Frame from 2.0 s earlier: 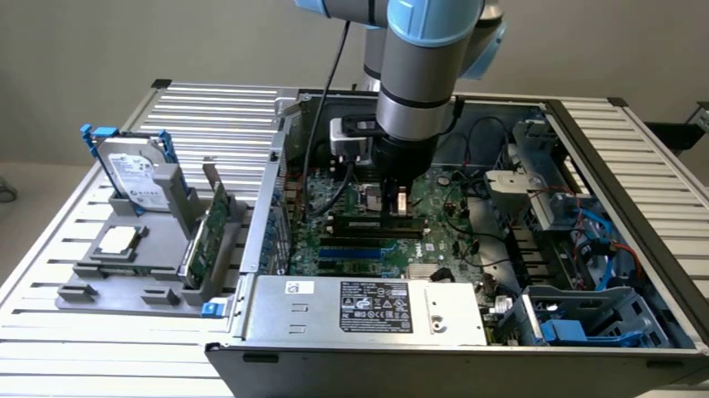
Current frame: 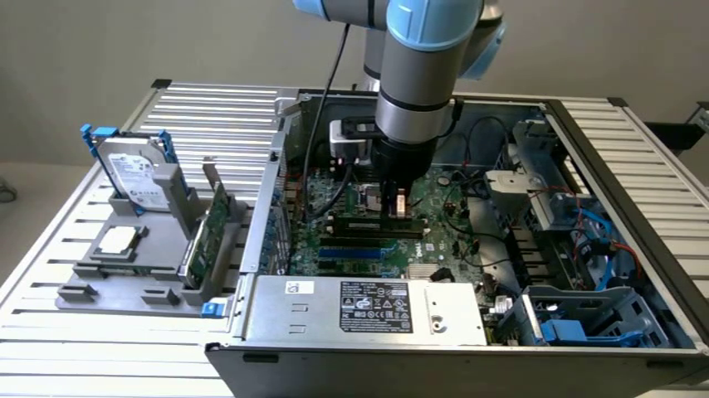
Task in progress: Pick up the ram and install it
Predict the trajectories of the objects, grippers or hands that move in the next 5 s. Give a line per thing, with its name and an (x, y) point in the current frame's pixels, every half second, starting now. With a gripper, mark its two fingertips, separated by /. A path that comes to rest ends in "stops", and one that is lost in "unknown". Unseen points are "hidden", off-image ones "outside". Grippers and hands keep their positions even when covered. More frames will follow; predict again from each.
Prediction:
gripper: (385, 222)/(386, 224) (385, 222)/(386, 225) (385, 222)/(386, 224) (385, 222)/(385, 224) (385, 222)/(385, 225) (385, 222)/(385, 224) (384, 222)/(385, 224) (384, 223)/(385, 225) (384, 222)/(384, 225) (383, 213)/(385, 226) (383, 207)/(385, 223)

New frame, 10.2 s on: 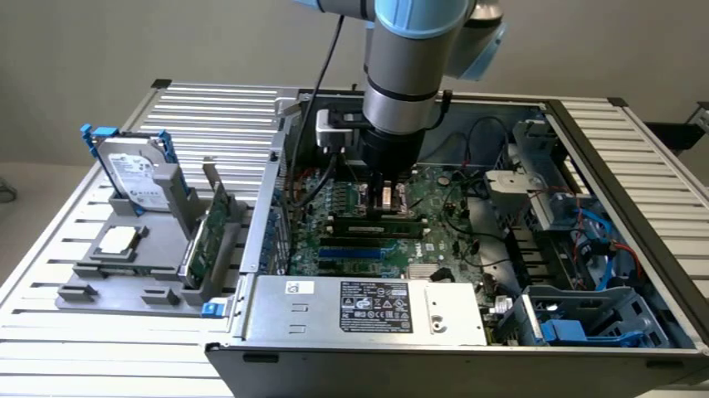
gripper: (372, 217)/(372, 217) (373, 217)/(373, 217) (372, 218)/(372, 218) (372, 219)/(372, 219) (372, 220)/(372, 220) (372, 220)/(372, 220) (373, 214)/(373, 214) (376, 209)/(377, 210) (385, 209)/(385, 209) stops

